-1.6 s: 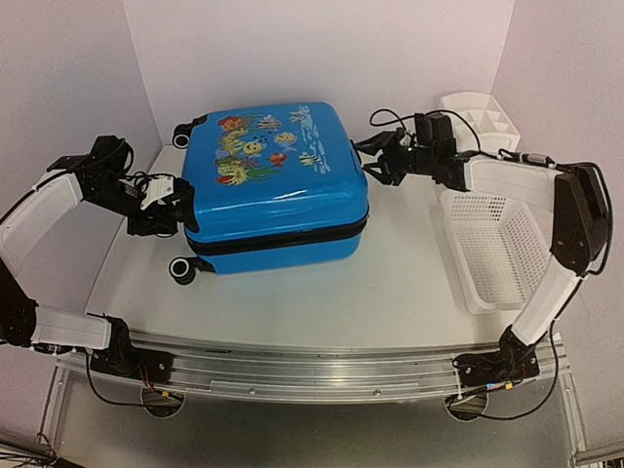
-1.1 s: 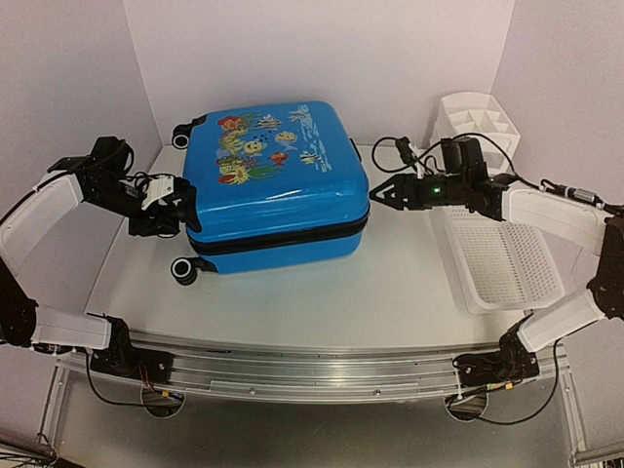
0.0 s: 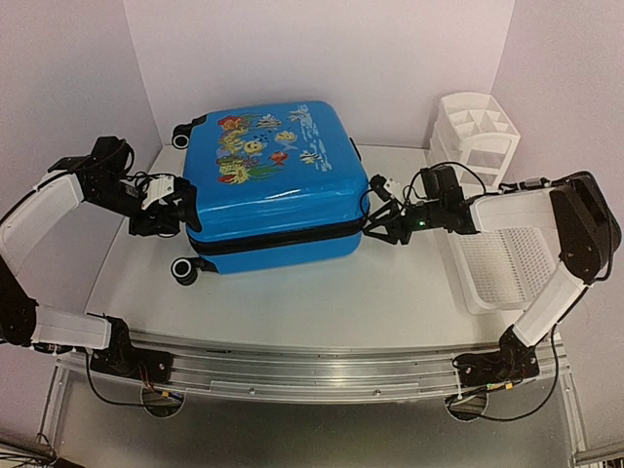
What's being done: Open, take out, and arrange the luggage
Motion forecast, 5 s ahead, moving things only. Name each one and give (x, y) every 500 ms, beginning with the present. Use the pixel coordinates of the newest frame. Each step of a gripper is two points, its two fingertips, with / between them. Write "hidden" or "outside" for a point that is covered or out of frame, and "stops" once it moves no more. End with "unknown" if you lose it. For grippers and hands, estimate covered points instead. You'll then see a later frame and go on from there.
right gripper: (363, 231)/(369, 218) (364, 227)/(369, 218) (364, 223)/(369, 217) (364, 220)/(368, 213) (364, 217)/(368, 208) (363, 216)/(366, 207) (361, 217)/(365, 208) (360, 218)/(363, 209) (364, 226)/(367, 219) (362, 225)/(365, 218) (358, 220)/(362, 215)

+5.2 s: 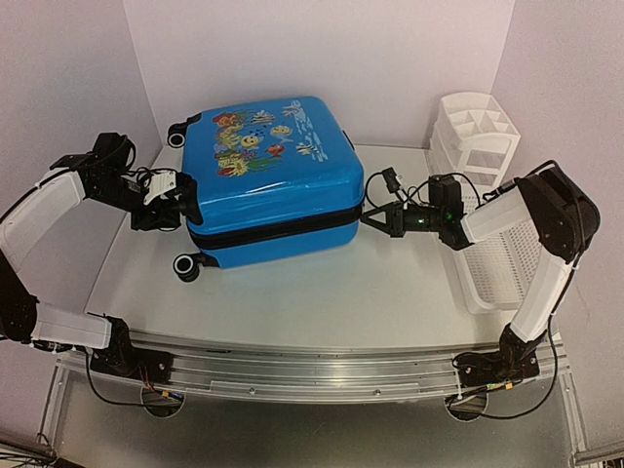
blue suitcase with fish print: (268, 181) (267, 180) (264, 180) (268, 179) (273, 178) (274, 177) (277, 180) (293, 182) (306, 184) stops
left gripper: (179, 226)/(184, 207) (179, 225)/(184, 206) (177, 225)/(182, 206) (184, 225)/(188, 206) (193, 225)/(196, 205) (196, 224)/(198, 204) (208, 230)/(211, 210) (242, 239)/(243, 218) (252, 231)/(250, 196) (219, 183)/(221, 152) (206, 156)/(212, 136)
right gripper: (359, 219)/(361, 216) (357, 217)/(359, 214) (333, 228)/(335, 224) (292, 239)/(294, 235) (231, 255)/(234, 251) (206, 255)/(209, 251) (200, 254)/(204, 250) (251, 258)/(256, 253) (297, 256)/(301, 243) (354, 215)/(358, 189) (405, 192)/(435, 187)

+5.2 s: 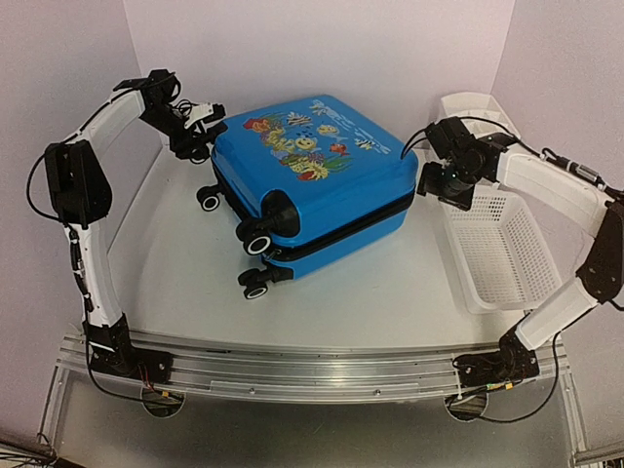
blue suitcase with fish print: (307, 184) (293, 190) (278, 196) (269, 200) (274, 199) (278, 199) (282, 199) (287, 197) stops
left gripper: (208, 156)/(215, 136) (195, 186)/(202, 166) (182, 218)/(188, 198) (174, 240)/(181, 219) (181, 239)/(186, 220) (188, 239)/(191, 220) (194, 239)/(196, 221) (199, 239)/(201, 221) stops
right gripper: (417, 194)/(466, 210) (396, 186)/(439, 201) (372, 177)/(411, 192) (355, 178)/(392, 191) (349, 201)/(392, 211) (343, 224)/(393, 230) (343, 239)/(394, 244) (353, 235)/(397, 246) (377, 212)/(429, 235) (392, 239)/(438, 261) (379, 273)/(399, 277)

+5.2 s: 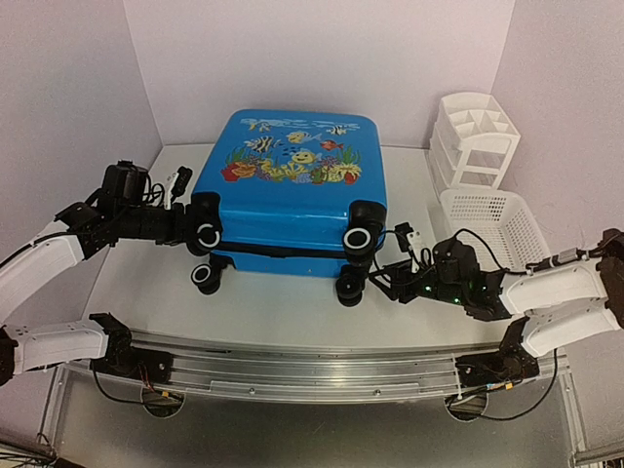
blue suitcase with fish print: (291, 197) (292, 197) (292, 197) (291, 197) (290, 194) (309, 181) (326, 176) (330, 177) (347, 188) (347, 196) (337, 203)
left gripper: (202, 238)/(204, 220) (203, 237)/(205, 219) (203, 237)/(205, 219) (200, 235)/(202, 218) (199, 233)/(201, 216) (227, 221)/(228, 204) (247, 218)/(249, 201) (251, 221)/(253, 203) (256, 230)/(260, 211) (249, 234)/(254, 216) (234, 237)/(239, 220)
right gripper: (370, 277)/(375, 272) (370, 270)/(374, 258) (369, 268)/(373, 261) (356, 270)/(361, 265) (351, 263)/(358, 259) (369, 247)/(376, 243) (365, 240)/(371, 236) (311, 234)/(315, 230) (278, 237)/(283, 232) (358, 208)/(390, 219) (432, 187)/(486, 208)

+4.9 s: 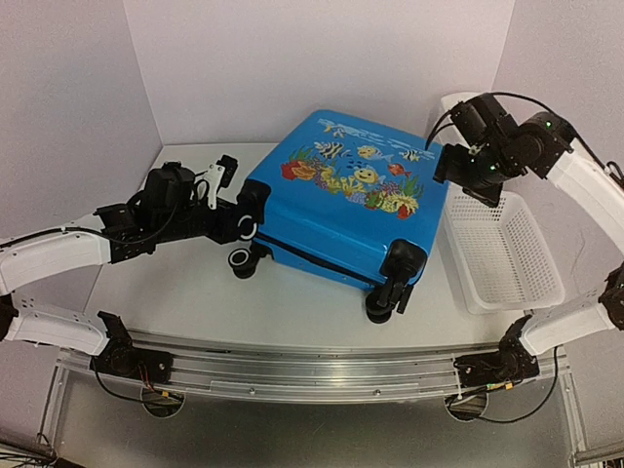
blue suitcase with fish print: (343, 201) (319, 204) (285, 181) (286, 179) (289, 179) (287, 179) (287, 177) (288, 176) stops
left gripper: (242, 235)/(247, 217) (216, 242)/(220, 224) (206, 235)/(208, 217) (207, 233)/(209, 214) (209, 231)/(210, 213) (207, 233)/(209, 214) (220, 236)/(214, 207) (216, 231)/(216, 197) (212, 229)/(227, 202) (223, 233)/(245, 219) (232, 231)/(251, 220)
right gripper: (435, 180)/(492, 206) (420, 196)/(463, 207) (369, 149)/(404, 163) (350, 193)/(403, 199) (335, 233)/(400, 234) (343, 229)/(391, 231) (358, 197)/(403, 195) (364, 189)/(405, 184) (364, 188)/(402, 183) (362, 182)/(401, 177) (362, 180)/(401, 175)

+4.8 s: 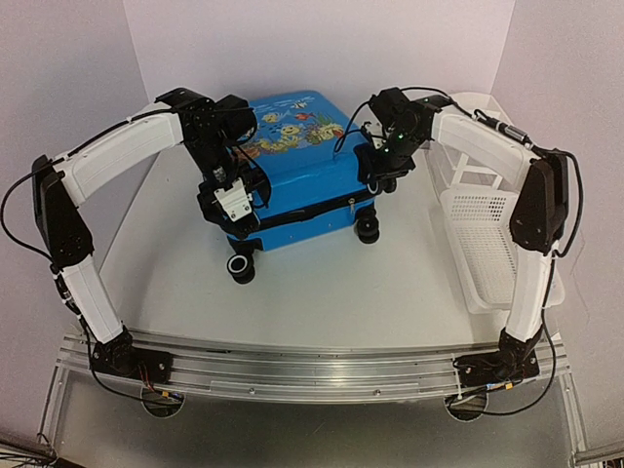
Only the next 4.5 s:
left gripper: (232, 232)/(251, 220) (232, 231)/(251, 220) (236, 231)/(254, 220) (242, 231)/(260, 221) (245, 232)/(262, 221) stops
right gripper: (362, 181)/(401, 176) (362, 178)/(401, 173) (366, 160)/(399, 160) (345, 181)/(360, 189) (350, 199)/(357, 205) (349, 198)/(354, 202) (343, 201)/(347, 202) (326, 215)/(330, 211) (348, 213)/(353, 207) (346, 203)/(352, 198)

